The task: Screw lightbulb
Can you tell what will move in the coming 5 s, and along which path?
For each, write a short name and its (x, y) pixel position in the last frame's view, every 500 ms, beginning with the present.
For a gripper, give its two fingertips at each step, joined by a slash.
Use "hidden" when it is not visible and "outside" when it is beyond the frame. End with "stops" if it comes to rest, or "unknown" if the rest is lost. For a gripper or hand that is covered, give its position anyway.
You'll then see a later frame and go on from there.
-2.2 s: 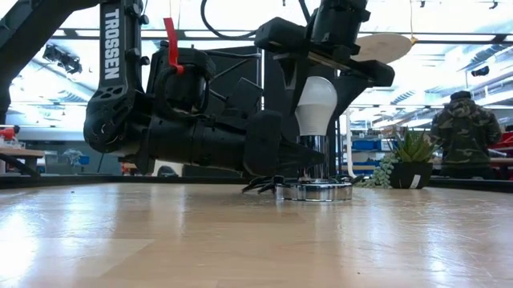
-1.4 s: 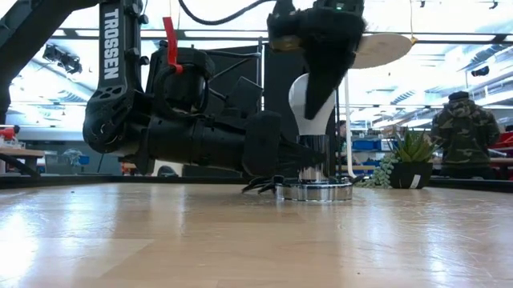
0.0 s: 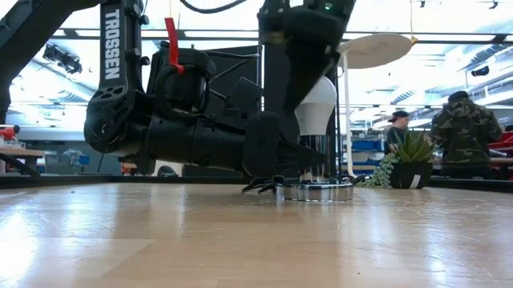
robot's right gripper: (287, 112)/(291, 117) (285, 111)/(324, 123) (288, 114)/(336, 126) (284, 121)/(329, 135) (289, 122)/(322, 132) (296, 128)/(320, 134) (316, 136)/(315, 131) (362, 127)/(348, 123) (328, 96)/(348, 109) (312, 107)/(344, 119) (361, 115)/(380, 112)

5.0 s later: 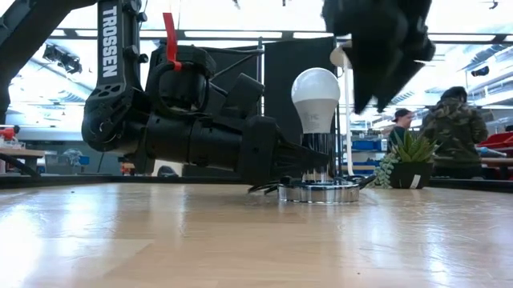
robot's right gripper: (361, 115)/(380, 112) (336, 149)/(358, 147) (318, 134)/(338, 146) (307, 124)/(331, 127) (342, 132)/(368, 136) (319, 120)/(342, 128) (333, 134)/(357, 134) (315, 128)/(336, 134) (330, 139)/(355, 140) (323, 134)/(345, 137) (326, 135)/(350, 136)

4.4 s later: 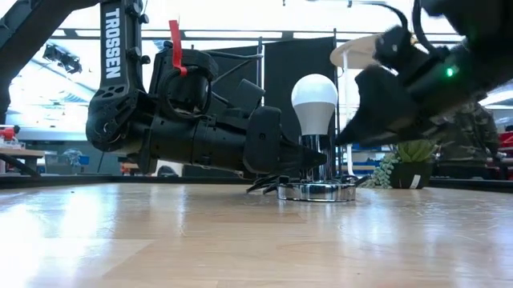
white light bulb: (314, 108) (314, 108) (313, 108) (313, 108) (312, 108) (311, 108) (311, 107) (308, 112) (302, 124) (296, 136) (304, 172)
robot's right gripper: (336, 144)/(361, 146) (317, 134)/(341, 135) (342, 145)/(362, 147) (310, 136)/(327, 138) (347, 124)/(365, 128) (313, 117)/(328, 123) (348, 145)/(366, 149) (315, 124)/(330, 129) (344, 147)/(361, 151) (316, 123)/(330, 126) (337, 134)/(351, 136)

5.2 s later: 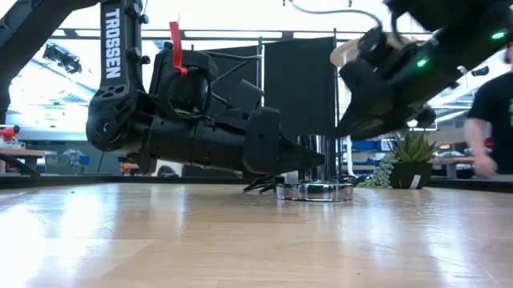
white light bulb: (301, 172) (305, 172) (307, 172) (308, 172) (309, 167) (308, 155) (310, 138) (376, 141) (420, 170) (432, 178) (437, 178)
robot's left gripper: (311, 178)/(321, 177) (318, 189)/(324, 192) (317, 189)/(324, 191) (317, 188)/(324, 190) (317, 188)/(324, 190) (316, 188)/(324, 190) (316, 189)/(324, 191) (316, 189)/(324, 192) (316, 188)/(324, 191) (316, 188)/(324, 191) (315, 183)/(322, 184)
robot's right gripper: (335, 136)/(351, 138) (318, 164)/(338, 173) (306, 162)/(327, 170) (294, 163)/(324, 176) (302, 180)/(333, 188) (312, 181)/(325, 184) (310, 144)/(319, 145) (385, 138)/(396, 138) (418, 176)/(431, 179) (438, 187)/(453, 192) (437, 182)/(461, 190)

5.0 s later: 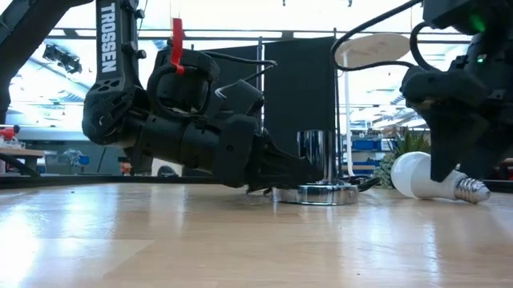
white light bulb: (437, 178) (441, 178) (448, 178) stops
chrome lamp socket base: (315, 171) (301, 171) stops
robot's left gripper: (315, 183)/(322, 184) (300, 162)/(306, 162) (278, 156)/(279, 155) (257, 114)/(256, 105) (208, 49)/(190, 30) (159, 61)/(130, 45) (140, 95)/(104, 78) (134, 110)/(97, 96) (125, 124)/(86, 111) (121, 133)/(87, 111) (123, 133)/(91, 111)
robot's right gripper: (437, 182)/(461, 190) (435, 151)/(459, 164) (432, 142)/(453, 156) (412, 75)/(414, 95) (421, 26)/(404, 43) (437, 35)/(419, 49) (462, 29)/(439, 44) (470, 32)/(451, 44) (476, 23)/(458, 35) (472, 57)/(456, 69) (470, 57)/(454, 68)

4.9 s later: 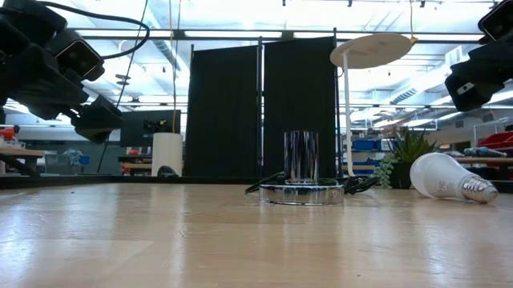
robot's left gripper: (123, 133)/(91, 111) (125, 115)/(92, 90) (116, 114)/(83, 90) (116, 111)/(84, 86) stops
robot's right gripper: (470, 57)/(454, 68) (471, 55)/(455, 66) (466, 26)/(450, 40) stops

